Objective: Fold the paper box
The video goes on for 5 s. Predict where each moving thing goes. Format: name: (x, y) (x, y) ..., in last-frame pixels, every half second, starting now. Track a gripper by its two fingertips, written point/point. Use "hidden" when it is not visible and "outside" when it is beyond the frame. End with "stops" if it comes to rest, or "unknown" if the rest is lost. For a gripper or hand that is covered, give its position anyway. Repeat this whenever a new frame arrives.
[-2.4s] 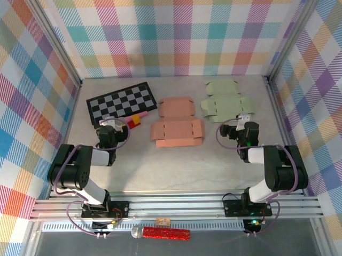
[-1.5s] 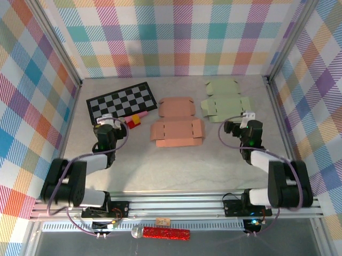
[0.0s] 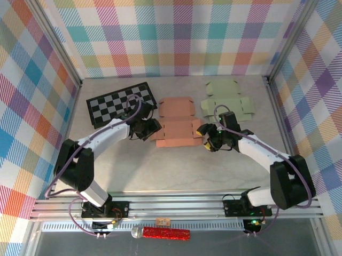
pink paper box: (177, 123) (177, 123) (177, 123) (177, 122) (178, 121) (180, 119) (181, 118) (181, 117) (181, 115) (181, 111) (181, 111)
robot's left gripper: (150, 134)/(158, 129) (151, 134)/(158, 129) (152, 135)/(159, 131) (152, 136)/(159, 132) (153, 136)/(159, 132) (153, 137)/(161, 133) (152, 133)/(164, 128) (154, 129)/(168, 141) (158, 121)/(165, 129) (167, 120)/(167, 120) (169, 123)/(169, 123)
robot's right gripper: (198, 133)/(204, 143) (199, 134)/(202, 144) (200, 130)/(201, 138) (202, 129)/(203, 135) (202, 128)/(203, 133) (204, 129)/(204, 129) (206, 122)/(206, 123) (204, 116)/(204, 117) (204, 117)/(204, 117) (206, 103)/(209, 113) (194, 98)/(199, 110)

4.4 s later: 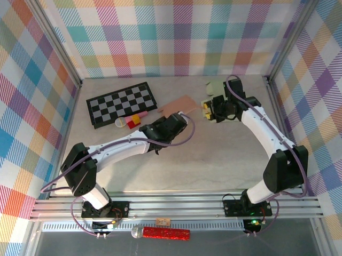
pink paper box: (181, 110) (181, 111) (181, 111) (182, 118) (183, 124) (184, 130) (183, 135) stops
robot's left gripper: (166, 123)/(166, 123) (170, 123)/(170, 123) (171, 122)/(171, 123) (163, 110)/(177, 123) (137, 89)/(162, 93) (148, 101)/(162, 95) (141, 120)/(153, 113) (154, 119)/(161, 113) (158, 120)/(165, 114) (165, 124)/(171, 119) (150, 126)/(159, 118)
robot's right gripper: (205, 108)/(206, 114) (196, 98)/(201, 111) (190, 104)/(193, 111) (190, 100)/(190, 101) (196, 98)/(196, 98) (193, 109)/(193, 110) (186, 109)/(187, 110) (185, 115)/(185, 116) stops

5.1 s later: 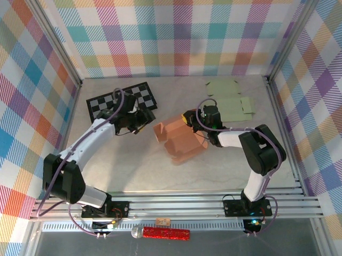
pink paper box: (181, 137) (182, 138) (182, 138) (183, 138) (183, 138) (183, 138) (183, 138) (182, 138) (181, 135) (181, 125) (183, 125)
robot's left gripper: (144, 126)/(153, 119) (140, 137)/(144, 136) (148, 139)/(153, 139) (156, 138)/(161, 139) (159, 139)/(164, 140) (161, 139)/(165, 140) (161, 137)/(166, 137) (163, 135)/(163, 135) (162, 130)/(163, 130) (161, 118)/(161, 118) (163, 117)/(163, 117)
robot's right gripper: (183, 114)/(183, 115) (182, 116)/(182, 117) (182, 117)/(182, 117) (181, 117)/(181, 117) (181, 116)/(181, 116) (180, 117)/(181, 117) (180, 118)/(180, 118) (181, 117)/(181, 117) (182, 111)/(183, 120) (206, 89)/(210, 101) (216, 92)/(219, 97)

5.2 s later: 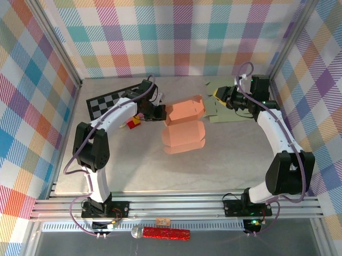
robot's right gripper: (214, 94)/(217, 98) (208, 96)/(210, 99) (207, 98)/(209, 101) (203, 98)/(205, 101) (198, 102)/(200, 103) (192, 105)/(196, 105) (191, 109)/(196, 108) (194, 105)/(195, 105) (195, 104)/(196, 103) (194, 105)/(198, 103) (197, 105)/(198, 105)

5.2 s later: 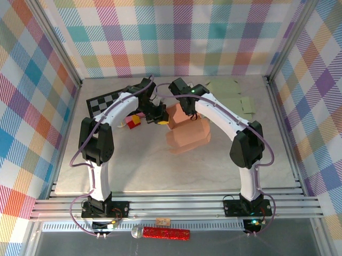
pink paper box: (186, 125) (186, 125) (186, 124) (188, 124) (186, 124) (187, 125) (186, 128) (183, 135) (181, 140) stops
robot's left gripper: (167, 122)/(168, 122) (167, 122)/(167, 122) (167, 121)/(168, 121) (168, 122)/(168, 122) (168, 122)/(168, 122) (168, 122)/(168, 122) (168, 124)/(168, 124) (166, 136)/(167, 136) (167, 137)/(168, 137) (165, 137)/(166, 137) (165, 137)/(165, 137)
robot's right gripper: (196, 106)/(200, 105) (199, 110)/(199, 109) (196, 108)/(203, 105) (197, 105)/(198, 105) (193, 100)/(200, 98) (195, 103)/(196, 102) (196, 112)/(198, 111) (197, 127)/(197, 126) (196, 130)/(197, 130) (194, 131)/(195, 130) (194, 131)/(195, 131)

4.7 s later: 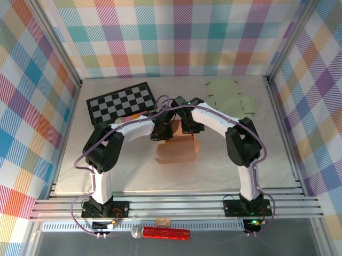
robot's left gripper: (164, 137)/(166, 137) (160, 137)/(166, 136) (159, 131)/(166, 130) (165, 130)/(165, 130) (158, 129)/(169, 127) (140, 113)/(146, 109) (152, 139)/(157, 135) (162, 138)/(166, 134) (163, 135)/(167, 131) (163, 133)/(167, 129) (164, 133)/(169, 129)
robot's right gripper: (194, 131)/(195, 131) (195, 132)/(196, 132) (196, 133)/(197, 133) (195, 133)/(196, 133) (198, 134)/(199, 134) (200, 145)/(201, 146) (191, 150)/(192, 151) (185, 151)/(186, 153) (183, 143)/(187, 152) (180, 114)/(191, 122) (169, 126)/(178, 126)

